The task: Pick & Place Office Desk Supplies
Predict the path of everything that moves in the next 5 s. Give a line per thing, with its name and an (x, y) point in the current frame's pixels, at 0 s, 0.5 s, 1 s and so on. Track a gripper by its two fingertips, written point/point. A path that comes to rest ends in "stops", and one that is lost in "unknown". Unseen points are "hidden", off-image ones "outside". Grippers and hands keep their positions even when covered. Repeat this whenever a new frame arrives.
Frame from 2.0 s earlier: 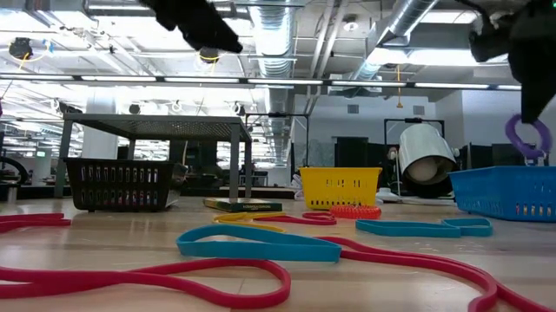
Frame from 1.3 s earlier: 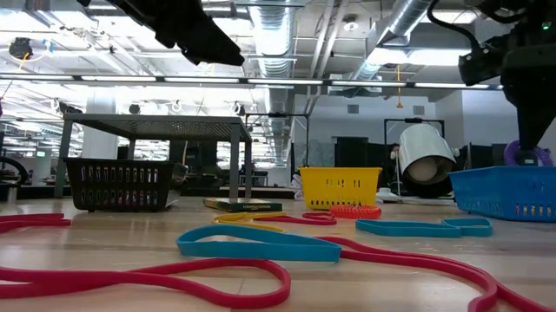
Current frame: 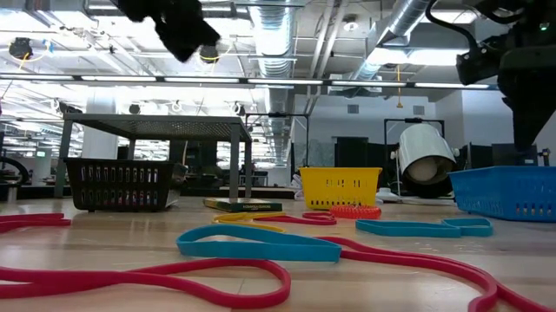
red rubber band: (24, 222) (24, 222) (24, 222) (24, 222) (21, 214) (17, 206) (14, 198) (85, 136) (136, 92) (128, 126) (128, 153)
robot's left gripper: (216, 36)/(197, 7) (119, 32)/outside (48, 151)/(35, 131) (18, 168)/(27, 156) outside outside outside (92, 93)/(92, 93) (145, 73)/(145, 73) (135, 113)/(135, 112) (132, 142)/(132, 142)
robot's right gripper: (517, 150)/(518, 151) (500, 147)/(501, 148) (486, 143)/(484, 145) (483, 144)/(478, 143) (482, 143)/(477, 143) (482, 144)/(477, 143) (483, 144)/(478, 143) (481, 143)/(476, 142) (479, 142)/(475, 142) (473, 140)/(469, 140) (446, 138)/(446, 139)

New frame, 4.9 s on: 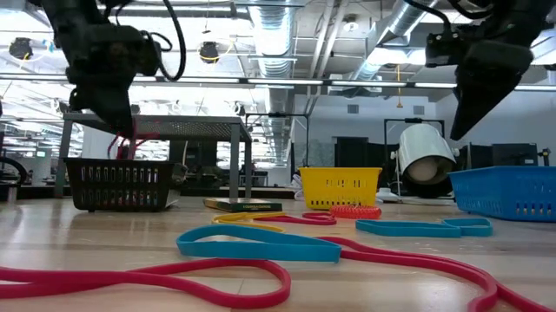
red rubber band: (128, 146) (127, 179) (127, 186) (127, 185) (129, 180) (127, 186) (126, 192) (125, 197) stops
robot's left gripper: (131, 137)/(131, 137) (136, 160)/(136, 160) (140, 168)/(140, 168) (136, 170)/(138, 165) (146, 156)/(153, 148) (138, 149)/(142, 144) (116, 179)/(112, 173) (123, 149)/(121, 134) (37, 91)/(23, 66) outside outside
robot's right gripper: (451, 138)/(450, 139) (431, 131)/(432, 134) (426, 129)/(427, 131) (427, 129)/(428, 132) (427, 129)/(428, 132) (427, 129)/(427, 131) (428, 129)/(428, 132) stops

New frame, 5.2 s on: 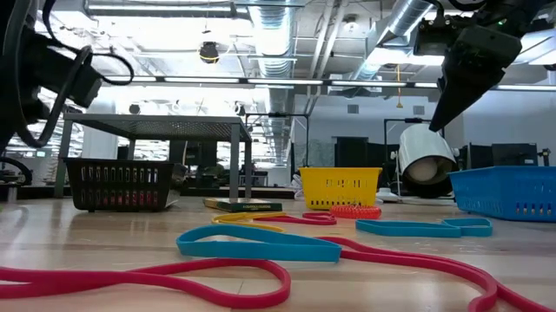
green spiral wrist coil: hidden hidden hidden hidden hidden (16, 76) (111, 43) (206, 24) (257, 31) (278, 33) (277, 35)
robot's left gripper: outside outside outside outside outside outside (133, 44)/(133, 44) (236, 18)/(236, 17) (282, 38)/(282, 37) (281, 40)/(281, 40) (281, 43)/(281, 43)
robot's right gripper: (432, 128)/(430, 130) (432, 128)/(430, 130) (432, 128)/(430, 130) (432, 128)/(430, 130) (432, 128)/(430, 130) (428, 127)/(427, 129) (397, 84)/(396, 91) (387, 22)/(385, 35) (351, 19)/(352, 30) (306, 15)/(311, 35) outside/(285, 22)

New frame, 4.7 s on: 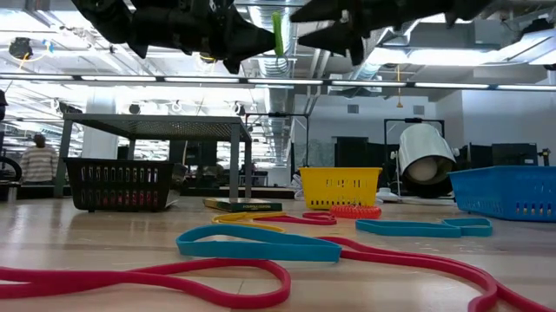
green spiral wrist coil: (278, 34) (277, 36) (278, 37) (278, 42) (275, 43) (274, 43) (268, 39) (304, 39) (376, 75) (447, 111) (485, 136)
robot's left gripper: (281, 41)/(281, 41) (281, 43)/(281, 42) (281, 42)/(281, 42) (281, 43)/(281, 43) (280, 44)/(280, 43) (281, 49)/(280, 41) (281, 50)/(280, 38) (267, 42)/(263, 28) (253, 40)/(248, 27) (246, 46)/(243, 34) (241, 42)/(236, 28)
robot's right gripper: (290, 17)/(297, 38) (275, 3)/(281, 25) (273, 20)/(280, 38) (276, 38)/(280, 47) (278, 42)/(278, 42) (277, 41)/(277, 41) (278, 34)/(278, 34) (313, 33)/(313, 33) (393, 58)/(393, 58) (461, 100)/(461, 100) (493, 128)/(493, 128)

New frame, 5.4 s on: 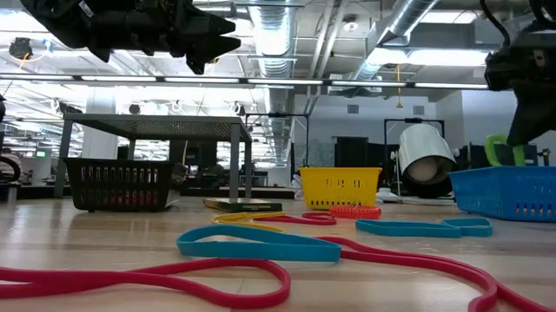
green spiral wrist coil: (505, 155) (520, 185) hidden hidden hidden hidden hidden hidden hidden hidden hidden
robot's right gripper: (509, 147)/(509, 147) (514, 150)/(518, 157) (493, 106)/(500, 124) (546, 66)/(544, 82) outside outside outside outside outside outside outside

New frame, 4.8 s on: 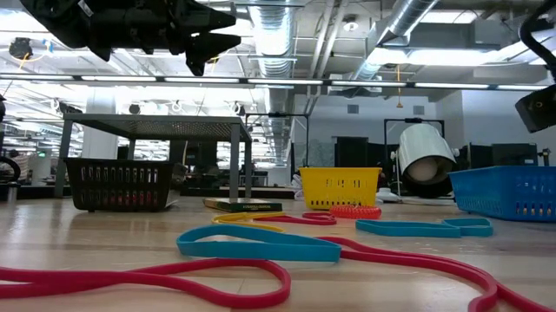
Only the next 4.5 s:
orange spiral wrist coil: hidden hidden (536, 66) (513, 89) (494, 116) (493, 141) (497, 151) hidden hidden hidden
robot's right gripper: outside outside (522, 66)/(522, 66) (486, 81)/(486, 81) (476, 114)/(476, 114) (471, 134)/(471, 134) (482, 155)/(482, 155) (486, 155)/(486, 155) (493, 156)/(499, 166) (487, 144)/(490, 156)

